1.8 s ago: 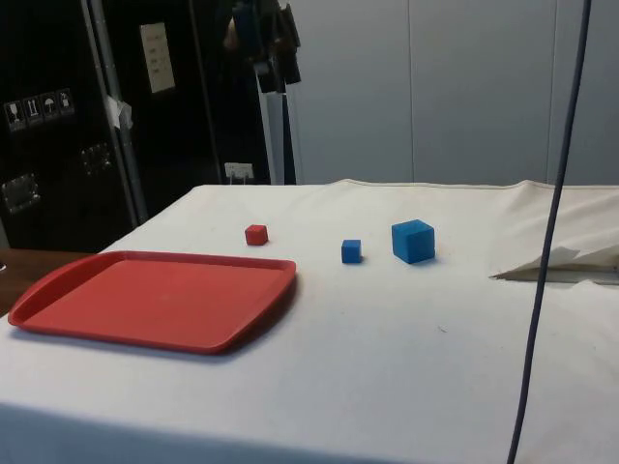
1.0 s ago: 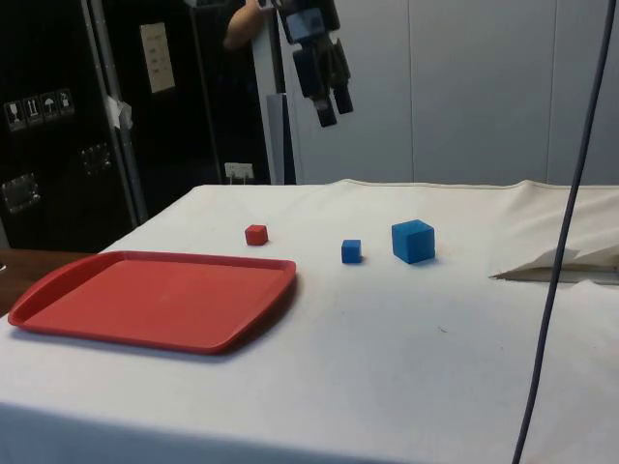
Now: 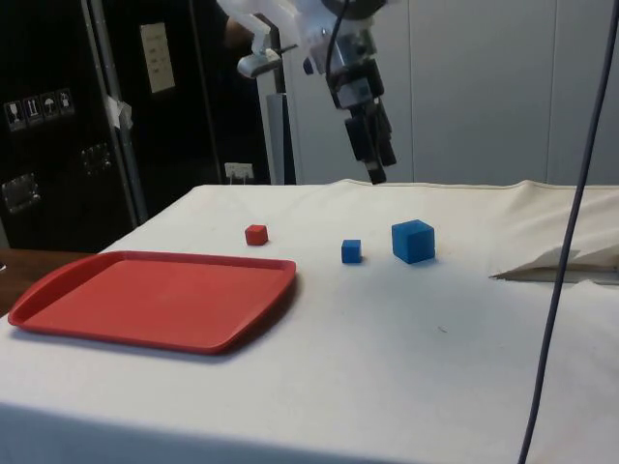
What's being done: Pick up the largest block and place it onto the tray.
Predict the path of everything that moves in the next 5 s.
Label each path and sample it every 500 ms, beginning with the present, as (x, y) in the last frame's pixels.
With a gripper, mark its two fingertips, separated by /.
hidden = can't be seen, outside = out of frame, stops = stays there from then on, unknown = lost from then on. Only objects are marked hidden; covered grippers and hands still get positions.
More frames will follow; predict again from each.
large blue block: (413, 242) (413, 242) (413, 242) (413, 242) (413, 242) (412, 241) (409, 235) (402, 221) (396, 207) (379, 195) (354, 187)
black robot gripper: (379, 183)/(390, 164) (400, 209)/(407, 188) (405, 228)/(411, 204) (411, 238)/(416, 214) (414, 248)/(418, 224) (416, 254)/(417, 231) (414, 248)/(414, 227) (408, 233)/(408, 214) (402, 219)/(402, 200) (385, 207)/(385, 188) (359, 199)/(361, 181)

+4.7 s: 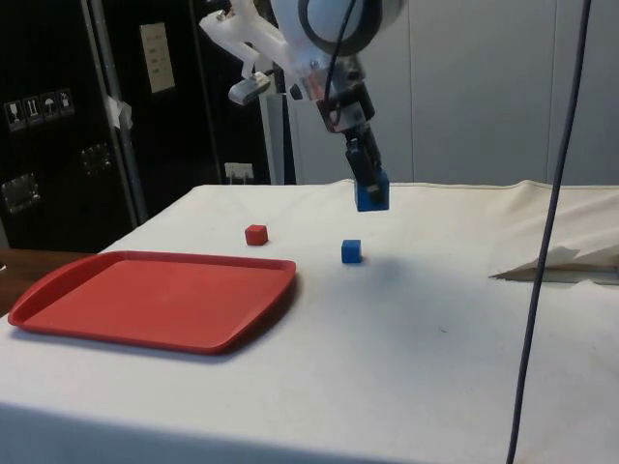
large blue block: (371, 190) (343, 185) (313, 184) (278, 190) (242, 198) (208, 215) (179, 240) (164, 263) (161, 275) (161, 285) (161, 285)
black robot gripper: (377, 202)/(377, 184) (348, 197)/(350, 179) (316, 196)/(321, 179) (281, 201)/(286, 183) (244, 210)/(250, 191) (209, 229)/(216, 208) (179, 255)/(188, 233) (164, 279)/(174, 254) (162, 287)/(174, 259) (159, 283)/(176, 251) (151, 256)/(169, 228)

